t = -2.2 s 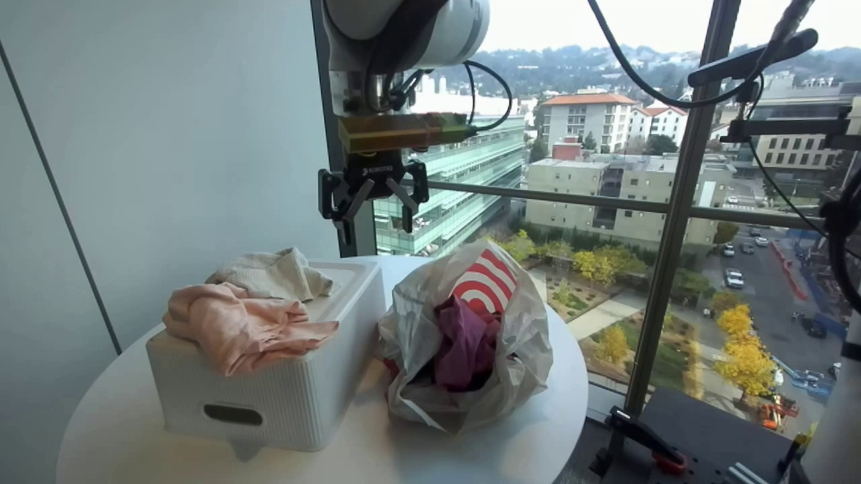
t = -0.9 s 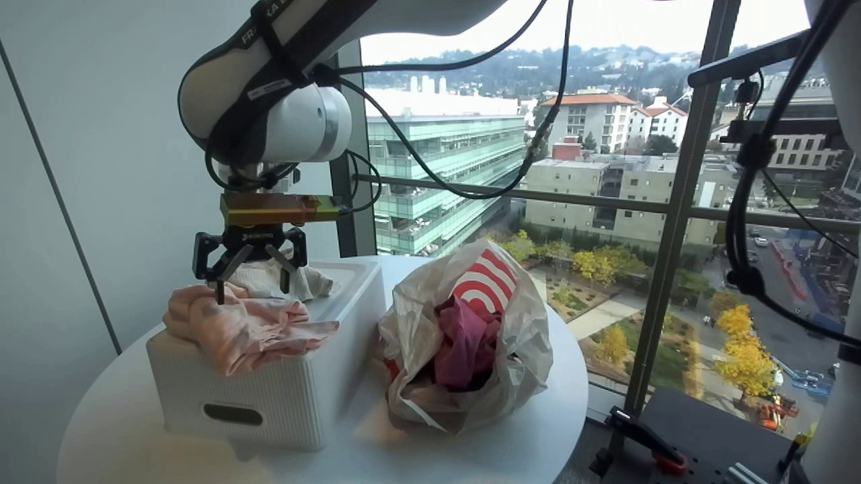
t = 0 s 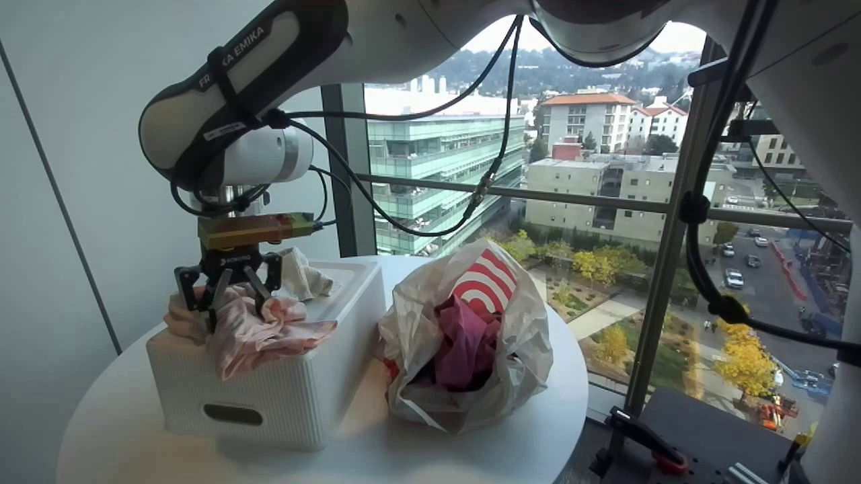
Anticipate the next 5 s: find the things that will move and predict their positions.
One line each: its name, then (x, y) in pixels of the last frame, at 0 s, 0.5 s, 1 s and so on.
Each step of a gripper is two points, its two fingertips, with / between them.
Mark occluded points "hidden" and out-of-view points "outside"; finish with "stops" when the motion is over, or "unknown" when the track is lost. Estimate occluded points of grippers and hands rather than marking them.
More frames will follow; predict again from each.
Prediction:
pale pink cloth: (245, 329) (244, 320) (235, 284) (280, 251) (324, 219) (369, 191) (414, 227) (450, 262) (465, 294) (464, 320) (460, 329)
gripper: (262, 316)/(217, 329) (242, 313)/(229, 316) (242, 260)/(231, 260) (254, 173)/(243, 170) (293, 128)/(282, 124) (381, 149)/(371, 146) (433, 187)/(423, 184) (465, 218)/(455, 214) (484, 252)/(475, 249) (478, 289)/(470, 286) (484, 321)/(477, 318)

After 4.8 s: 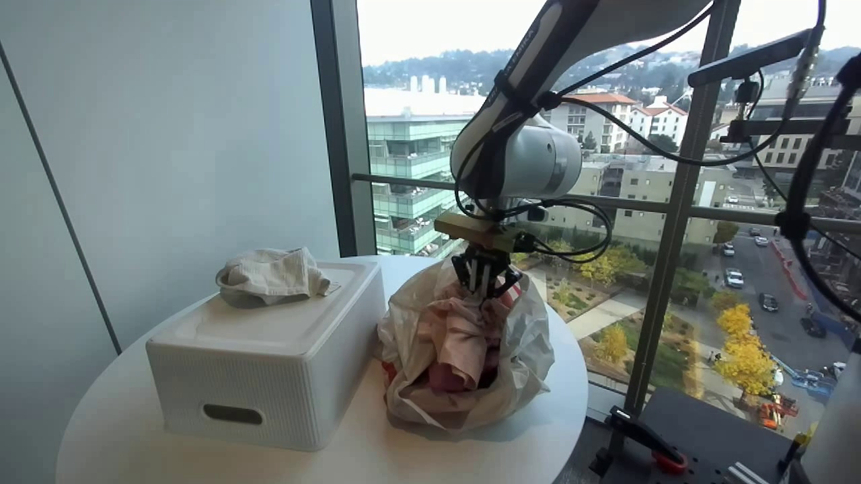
gripper: (483, 312)/(476, 310) (477, 328)/(470, 326) (488, 313)/(464, 310) (486, 268)/(446, 265) (439, 222)/(394, 216) (385, 189)/(339, 183) (357, 214)/(313, 212) (336, 252)/(293, 256) (319, 276)/(282, 283) (297, 273)/(284, 275) (279, 249)/(273, 249)

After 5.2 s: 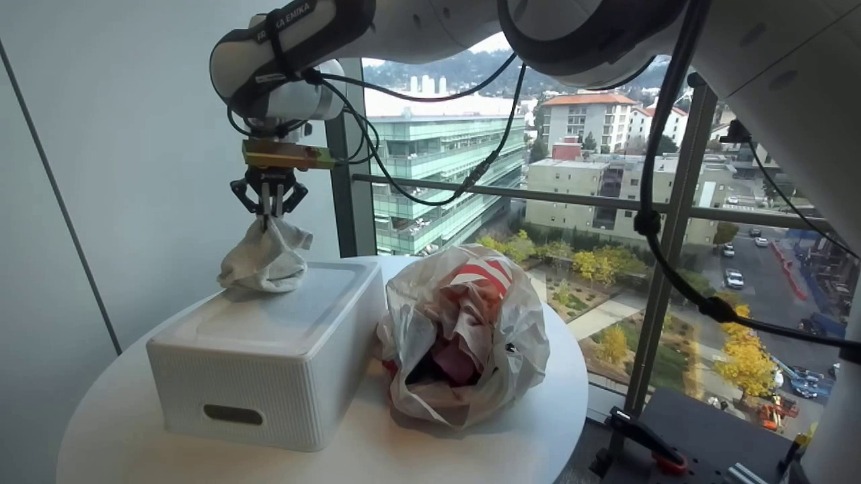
light grey cloth: (265, 258) (293, 225) (336, 195) (376, 214) (414, 251) (453, 288) (453, 324) (453, 332) (457, 329) (461, 327) (460, 323)
white and red plastic bag: (464, 336) (464, 336) (464, 336) (464, 336) (464, 336) (464, 336) (464, 339) (463, 333) (461, 323) (459, 314) (459, 309)
gripper: (275, 230)/(269, 231) (293, 178)/(286, 178) (331, 137)/(324, 136) (394, 153)/(387, 151) (458, 191)/(450, 189) (469, 230)/(462, 229) (460, 273)/(453, 272) (481, 318)/(476, 318) (480, 321)/(473, 321) (494, 288)/(466, 289) (461, 239)/(418, 240)

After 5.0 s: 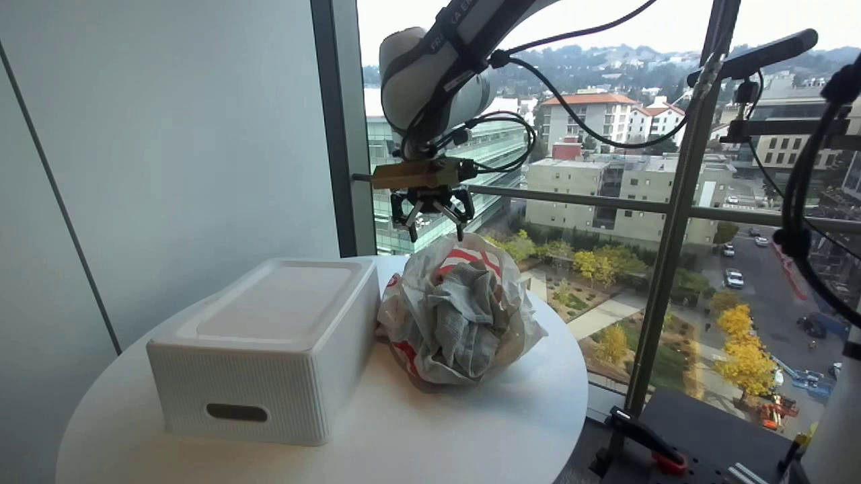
gripper: (461, 239)/(418, 240) (429, 269)/(381, 273) (423, 294)/(375, 301) (437, 310)/(389, 320) (447, 338)/(402, 349) (446, 350)/(402, 361) (441, 357)/(396, 371) (442, 362)/(398, 373) (436, 373)/(405, 381) (427, 378)/(422, 379) (415, 355)/(414, 355)

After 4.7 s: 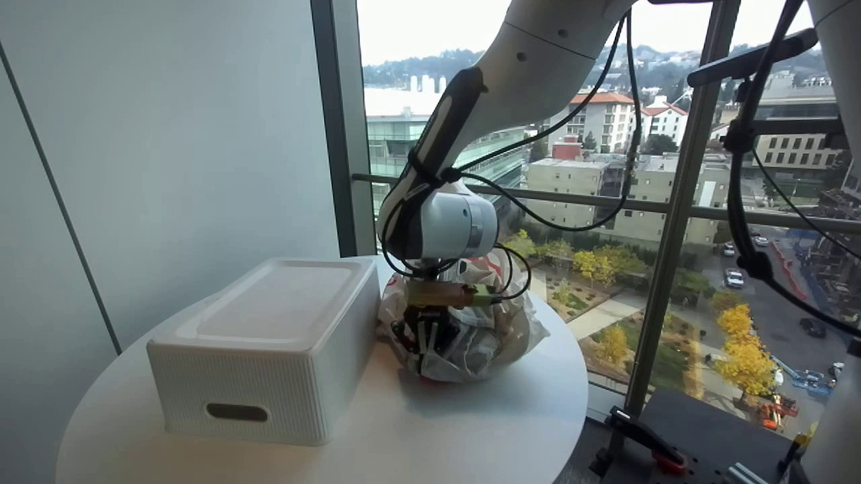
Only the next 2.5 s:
gripper: (423, 372)/(422, 372) (407, 331)/(406, 331) (409, 275)/(409, 274) (424, 304)/(424, 304) (436, 335)/(431, 335) (463, 305)/(430, 313)

